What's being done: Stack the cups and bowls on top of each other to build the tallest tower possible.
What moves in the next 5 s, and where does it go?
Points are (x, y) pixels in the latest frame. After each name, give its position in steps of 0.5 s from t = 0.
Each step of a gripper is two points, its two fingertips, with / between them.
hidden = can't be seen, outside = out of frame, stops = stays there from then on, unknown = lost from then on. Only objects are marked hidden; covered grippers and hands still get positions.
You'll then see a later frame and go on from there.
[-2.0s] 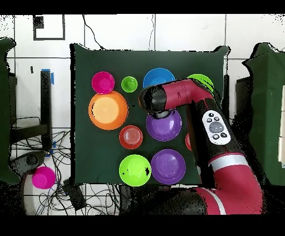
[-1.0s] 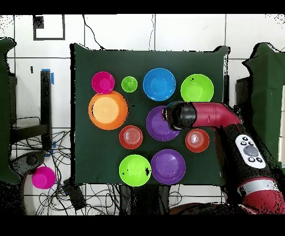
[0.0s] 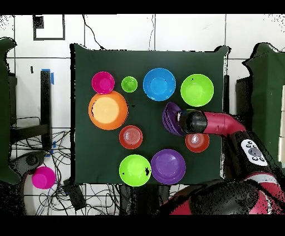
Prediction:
purple bowl: (174, 119) (173, 120) (168, 122) stops
gripper: (180, 115)/(188, 115) (179, 115)/(187, 115) (181, 115)/(189, 115) (188, 115)/(197, 116) (190, 114)/(199, 115) (184, 109)/(192, 110) (180, 108)/(189, 108) (179, 106)/(187, 107) stops

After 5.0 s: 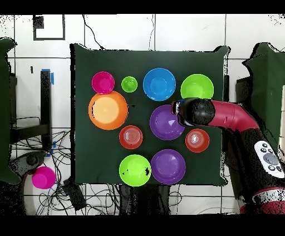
gripper: (177, 106)/(186, 107) (179, 101)/(187, 101) (184, 91)/(192, 92) (183, 88)/(192, 89) (182, 87)/(191, 88) (185, 85)/(194, 86) (187, 83)/(196, 84) (187, 83)/(196, 84) (183, 85)/(192, 86) (180, 88)/(189, 89) (179, 89)/(188, 90)

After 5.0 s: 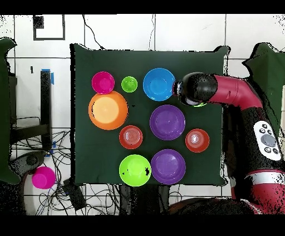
gripper: (179, 89)/(188, 90) (178, 89)/(187, 90) (178, 89)/(187, 89) (178, 89)/(187, 89) (181, 87)/(190, 87) (182, 84)/(191, 85) (177, 89)/(186, 90) (175, 90)/(183, 91) (175, 89)/(183, 90) (177, 87)/(186, 88) (181, 84)/(189, 85)

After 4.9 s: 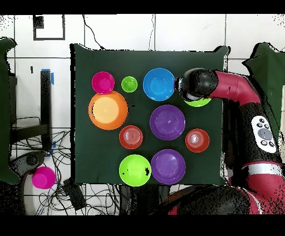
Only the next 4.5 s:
green bowl: (197, 90) (197, 90) (196, 89) (195, 89) (196, 89) (198, 91) (205, 81) (209, 77) (209, 75) (209, 73)
gripper: (180, 85)/(189, 86) (180, 84)/(188, 85) (178, 88)/(186, 89) (179, 93)/(187, 93) (180, 95)/(188, 95) (181, 89)/(188, 89) (187, 76)/(195, 77) (190, 71)/(198, 73) (190, 71)/(197, 73) (189, 66)/(197, 68)

